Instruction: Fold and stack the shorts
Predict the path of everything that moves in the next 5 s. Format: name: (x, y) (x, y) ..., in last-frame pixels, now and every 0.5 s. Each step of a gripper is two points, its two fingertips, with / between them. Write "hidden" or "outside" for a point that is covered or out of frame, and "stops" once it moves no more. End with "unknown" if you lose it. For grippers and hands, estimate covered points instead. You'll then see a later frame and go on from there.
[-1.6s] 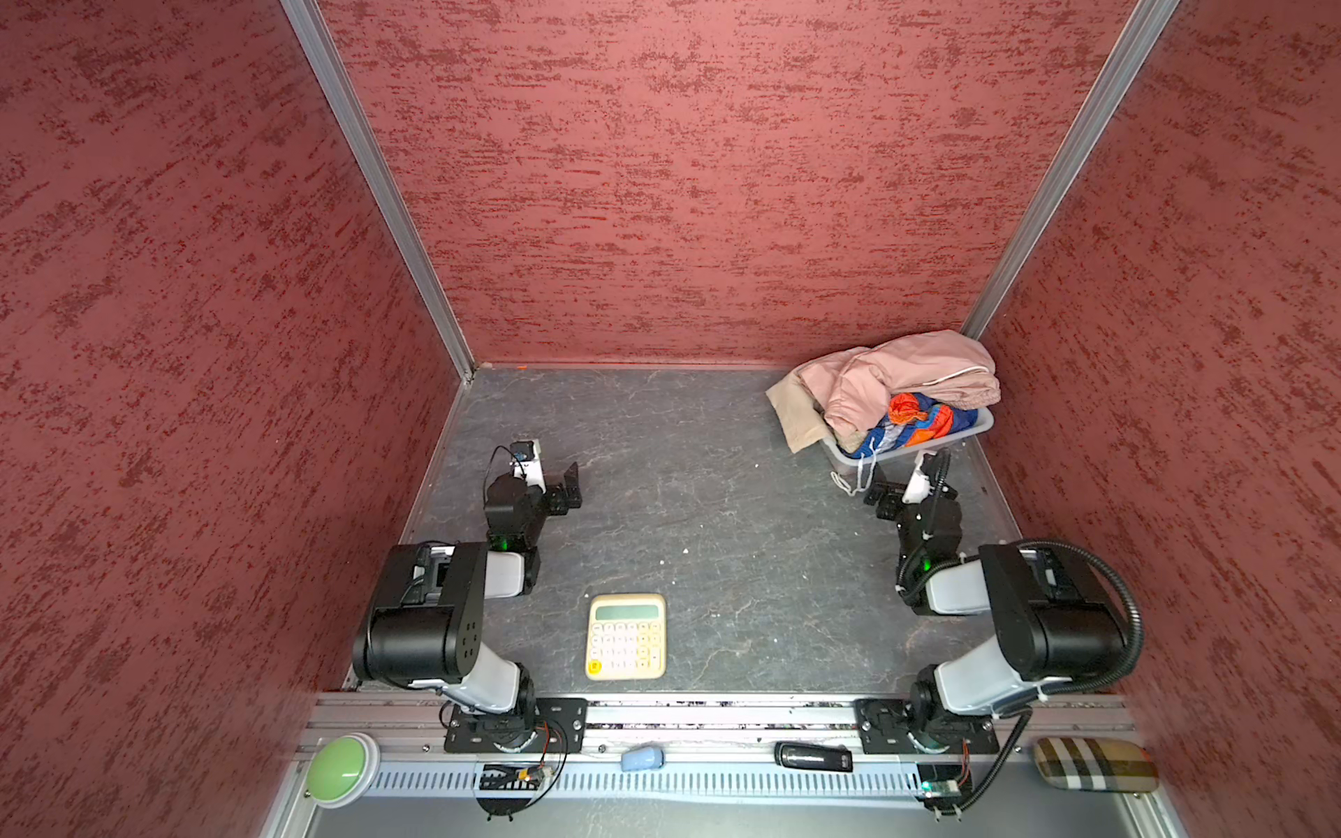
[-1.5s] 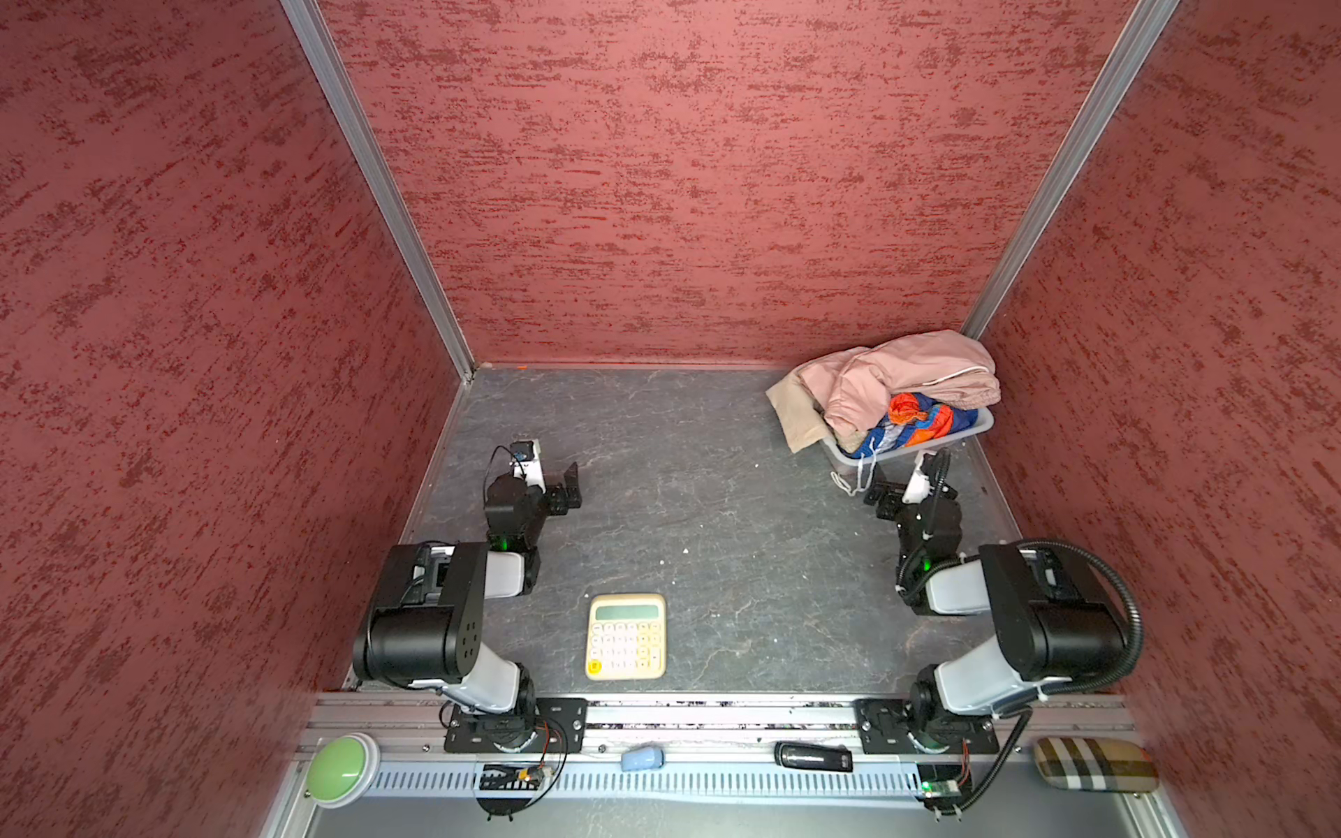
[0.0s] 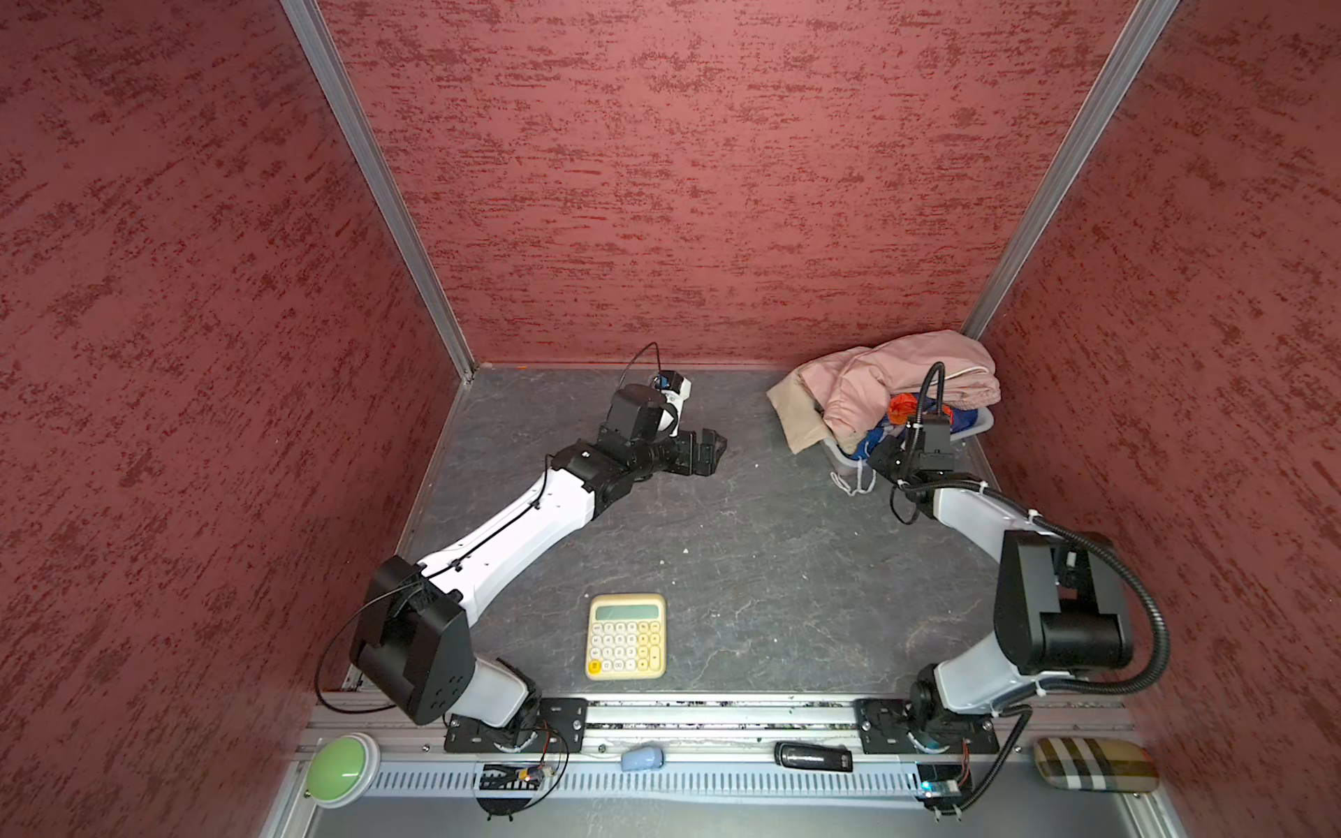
pink shorts: (893, 377) (861, 400) (861, 400) (865, 399) (884, 396) (898, 404) (895, 404) (893, 408) (868, 419) (731, 447) (729, 507)
beige shorts: (834, 404) (824, 457) (824, 457) (831, 459) (867, 470) (901, 471) stops
multicoloured shorts: (914, 421) (905, 415) (905, 415) (908, 414) (922, 408) stops
robot's left gripper: (678, 437)/(726, 444) (680, 444)/(726, 448) (668, 434)/(716, 433) (664, 452)/(710, 448) (673, 458)/(718, 453) (682, 451)/(727, 446) (708, 420)/(755, 422) (712, 420)/(760, 424) (660, 365)/(702, 346) (595, 376)/(628, 345) (615, 473)/(647, 440)
robot's right gripper: (877, 448)/(894, 462) (915, 466)/(956, 492) (792, 383)/(841, 394) (775, 409)/(806, 411) (834, 454)/(846, 454) (839, 448)/(890, 449) (921, 430)/(974, 454) (929, 460)/(931, 462) (817, 307)/(818, 307) (785, 313)/(786, 313) (792, 417)/(829, 429)

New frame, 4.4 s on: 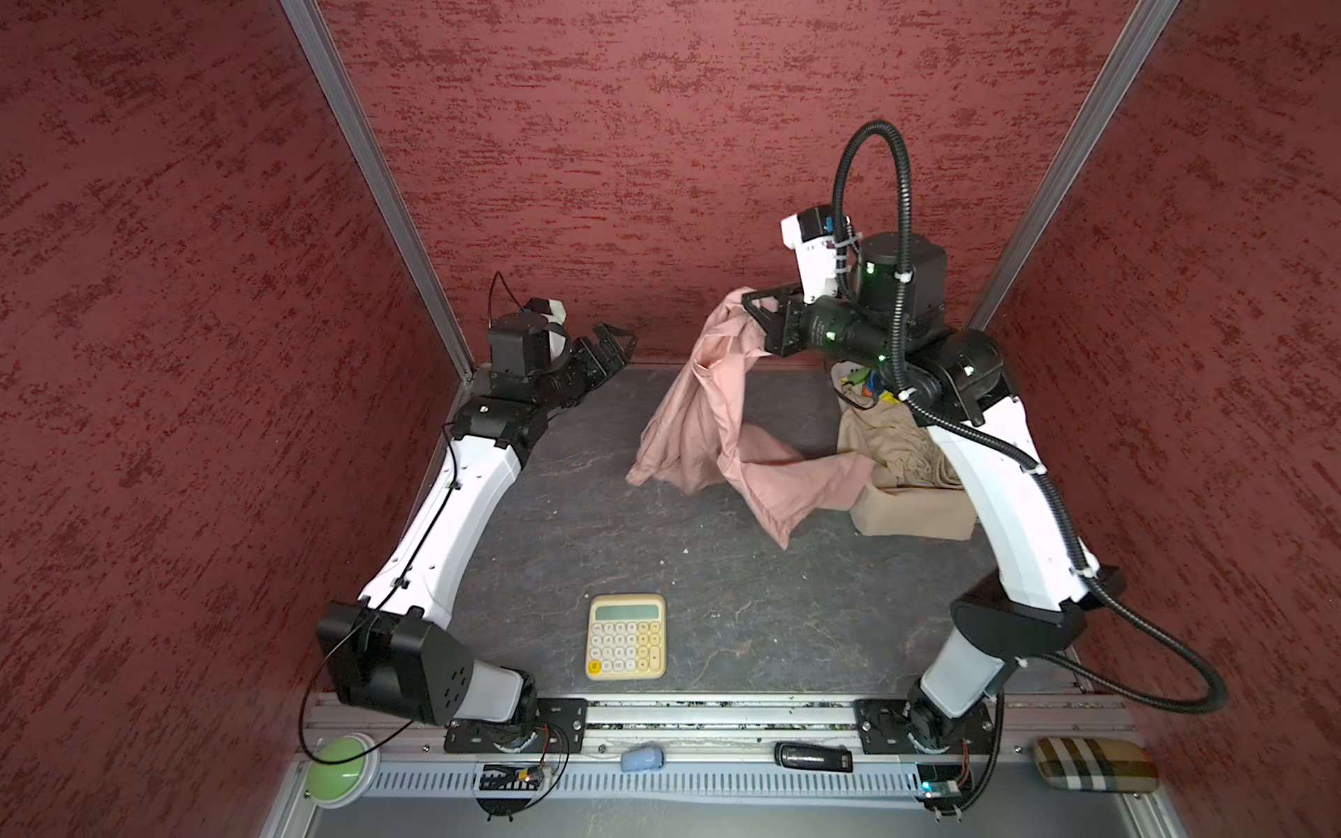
pink shorts: (731, 432) (729, 507) (729, 507) (729, 507) (730, 506) (722, 484) (673, 383) (634, 334) (630, 390) (632, 424) (635, 432)
robot's left gripper: (601, 367)/(636, 337) (604, 452)/(635, 418) (675, 507)/(725, 508) (689, 518)/(734, 548) (698, 531)/(715, 547) (679, 503)/(681, 504) (601, 281)/(604, 280) (495, 331)/(496, 329) (576, 495)/(586, 481) (573, 509)/(605, 474) (575, 504)/(605, 467)
robot's right gripper: (749, 296)/(750, 296) (798, 425)/(821, 432) (800, 429)/(841, 446) (791, 450)/(829, 470) (789, 447)/(824, 468) (801, 430)/(802, 430) (810, 262)/(810, 262) (887, 307)/(888, 308) (753, 438)/(782, 451) (719, 403)/(751, 420) (738, 400)/(742, 402)

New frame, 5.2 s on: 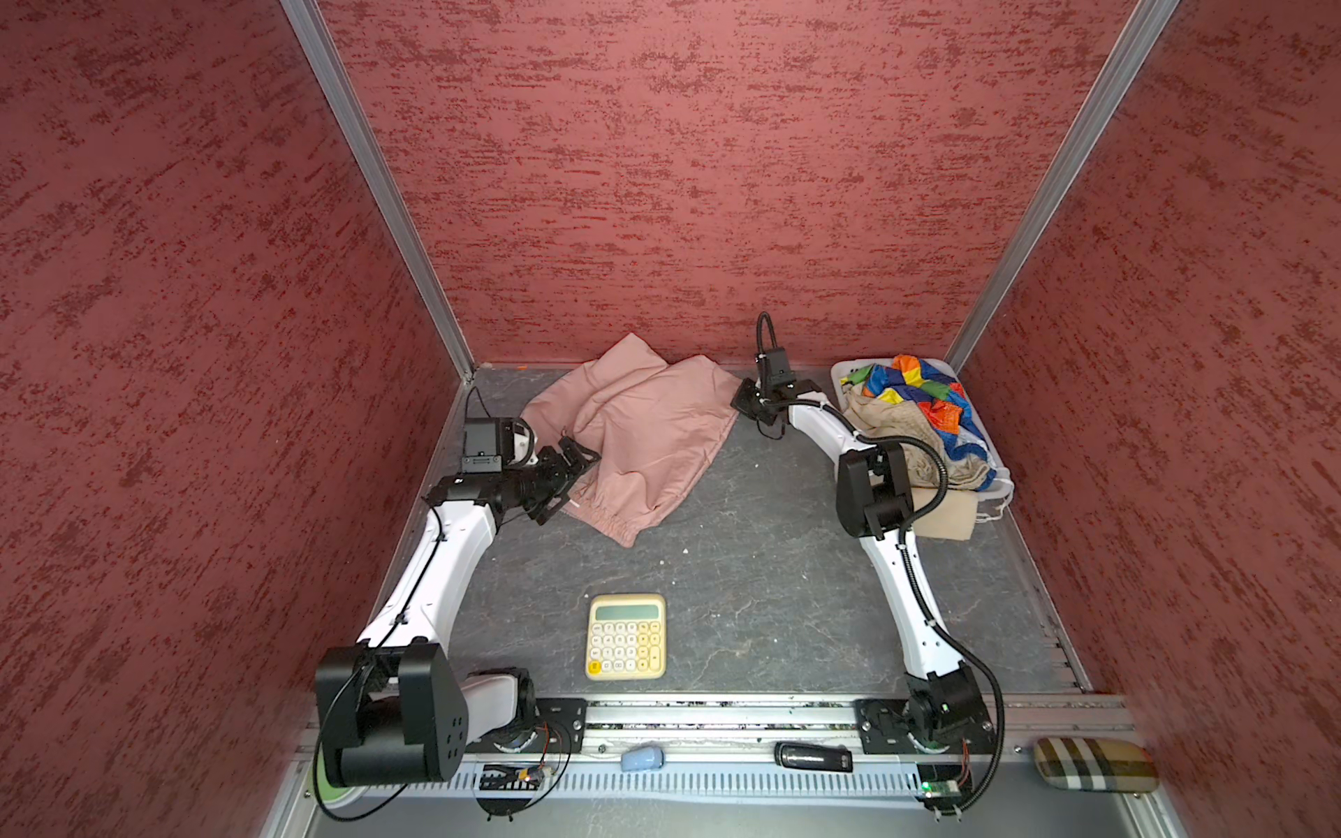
pink shorts: (635, 432) (657, 455) (676, 478) (679, 478) (682, 479) (701, 485) (723, 488) stops
robot's left gripper: (569, 495)/(599, 457) (565, 488)/(591, 448) (545, 467)/(570, 428) (531, 482)/(557, 441) (541, 490)/(568, 451) (540, 482)/(574, 449) (577, 427)/(614, 416) (584, 450)/(611, 446) (599, 456)/(601, 455) (621, 438)/(623, 439) (616, 421)/(618, 421)
robot's right gripper: (742, 403)/(743, 403) (805, 471)/(805, 471) (808, 462)/(840, 478) (707, 387)/(743, 397) (708, 400)/(717, 404) (779, 439)/(779, 440) (774, 425)/(813, 442) (774, 376)/(809, 395) (761, 370)/(793, 389) (767, 383)/(795, 395) (785, 404)/(785, 404)

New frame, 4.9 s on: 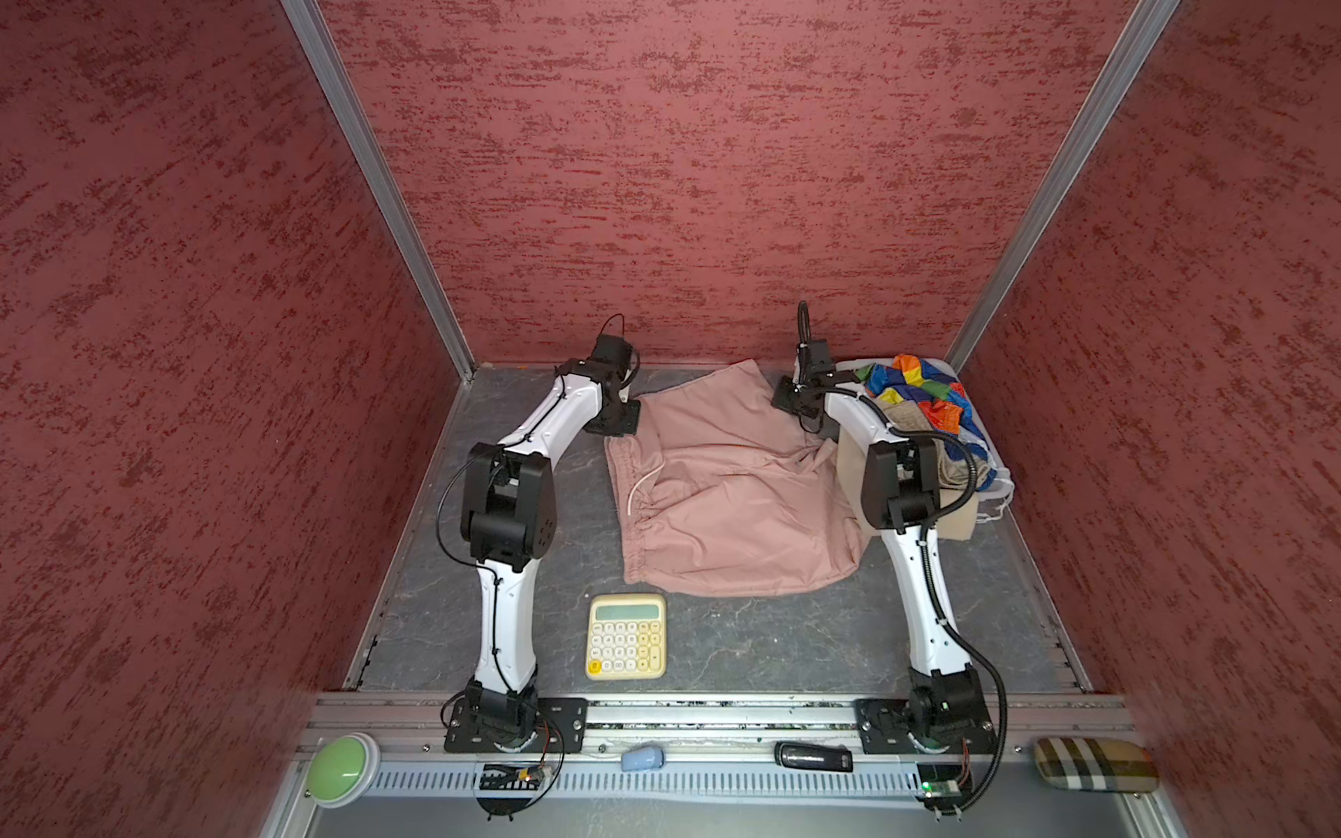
pink shorts: (731, 488) (723, 488) (742, 507) (742, 507) (742, 507) (740, 501) (720, 492) (708, 488) (708, 488) (708, 488) (698, 448)
robot's left gripper: (618, 429)/(620, 430) (598, 425)/(600, 425) (608, 474)/(610, 474) (610, 466)/(612, 466) (615, 463)/(617, 463) (609, 443)/(611, 443) (569, 403)/(571, 403) (578, 481)/(580, 481) (588, 469)/(590, 469) (589, 466)/(591, 465) (563, 368)/(565, 367)
robot's right gripper: (782, 400)/(782, 400) (813, 452)/(818, 454) (780, 372)/(818, 393) (764, 403)/(792, 414) (769, 405)/(780, 410) (781, 387)/(782, 387) (818, 375)/(819, 376) (787, 468)/(817, 488) (778, 483)/(803, 518) (781, 482)/(785, 488) (802, 315)/(802, 315)

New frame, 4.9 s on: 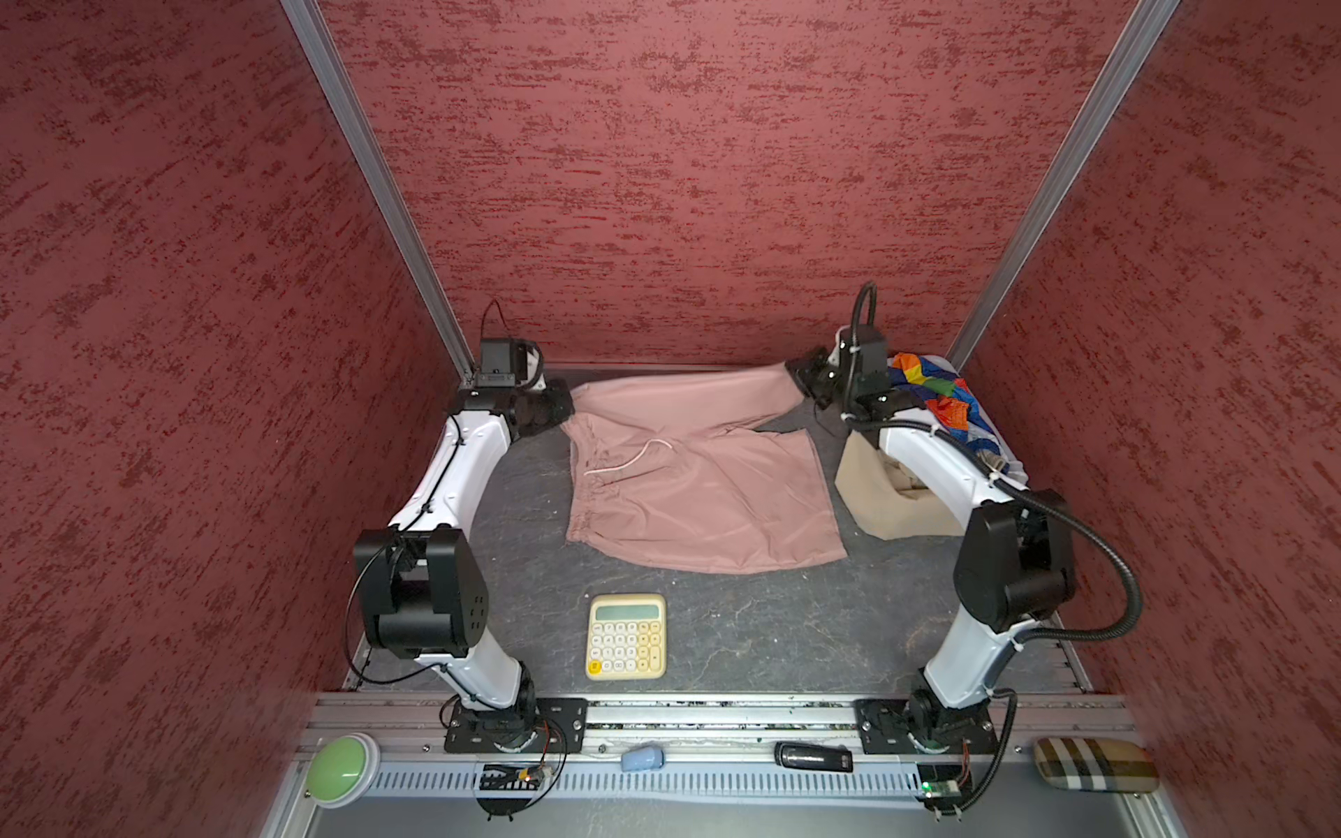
pink shorts: (700, 473) (698, 369) (723, 331) (687, 486) (694, 442) (688, 484) (688, 507) stops
robot's left gripper: (569, 406)/(571, 405) (536, 291)/(538, 290) (497, 246)/(500, 246) (573, 364)/(574, 362) (579, 351)/(581, 350) (564, 422)/(565, 420) (546, 441)/(561, 401) (573, 491)/(570, 445) (575, 465)/(573, 448) (563, 395)/(563, 393) (570, 465)/(570, 463)
robot's right gripper: (791, 362)/(792, 362) (864, 226)/(864, 227) (931, 151)/(931, 151) (789, 325)/(789, 325) (799, 305)/(800, 306) (762, 452)/(762, 452) (759, 538)/(760, 538) (756, 525)/(756, 525) (755, 519)/(756, 520) (733, 488)/(733, 488) (749, 555)/(750, 555)

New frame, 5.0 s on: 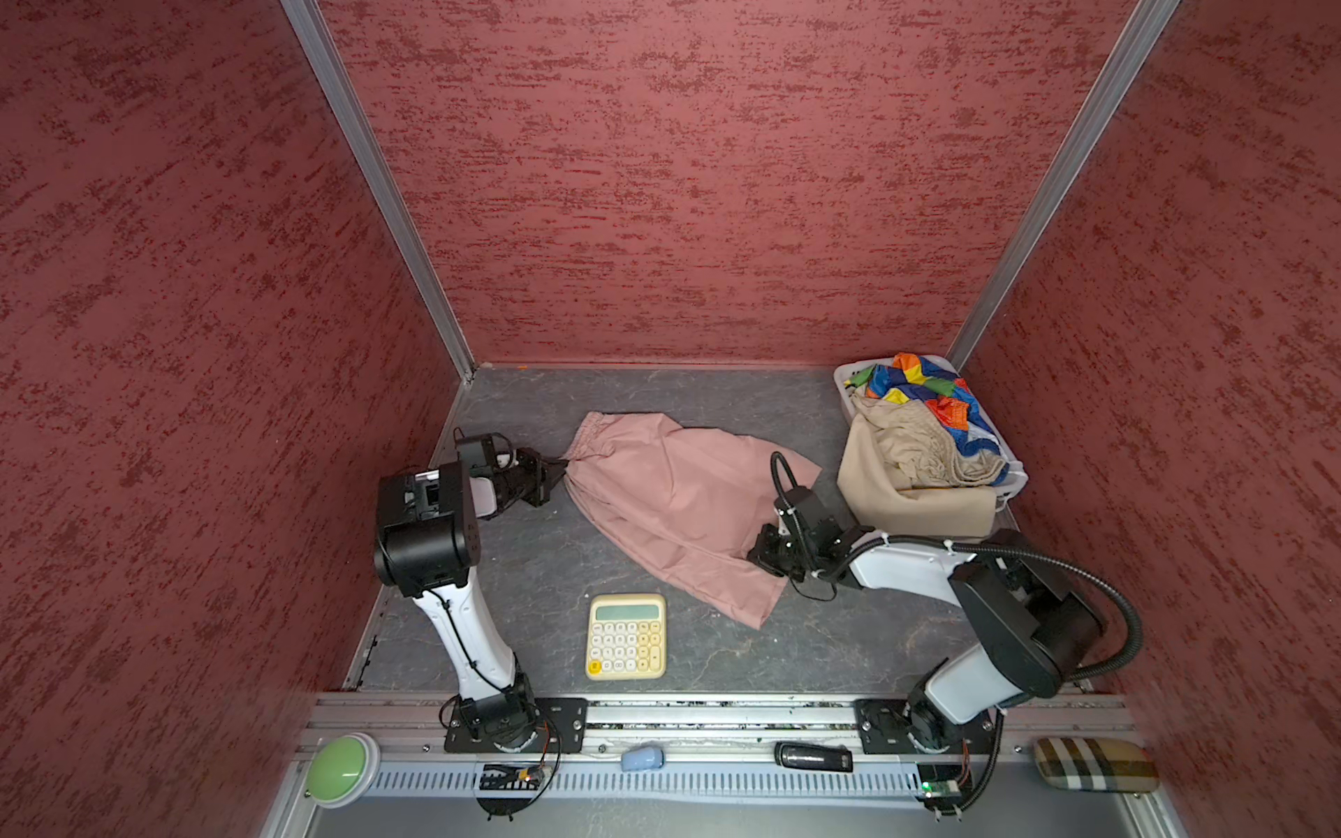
pink shorts: (689, 503) (696, 498) (703, 493) (694, 482) (696, 480) (702, 488) (699, 488) (700, 489) (702, 488) (677, 486) (651, 484)
robot's left gripper: (570, 465)/(570, 463) (577, 467)/(577, 465) (576, 482)/(577, 480) (566, 482)/(566, 480) (566, 482)/(566, 480) (566, 486)/(567, 479) (538, 404)/(571, 377) (559, 458)/(592, 444) (572, 475)/(592, 471) (557, 479)/(561, 479) (549, 449)/(553, 449)
robot's right gripper: (749, 555)/(750, 555) (770, 456)/(771, 456) (787, 560)/(787, 560) (768, 521)/(785, 528) (788, 529)/(789, 529) (780, 560)/(793, 567) (785, 480)/(826, 499) (783, 502)/(825, 518) (773, 489)/(811, 505) (752, 482)/(789, 497) (714, 478)/(752, 491)

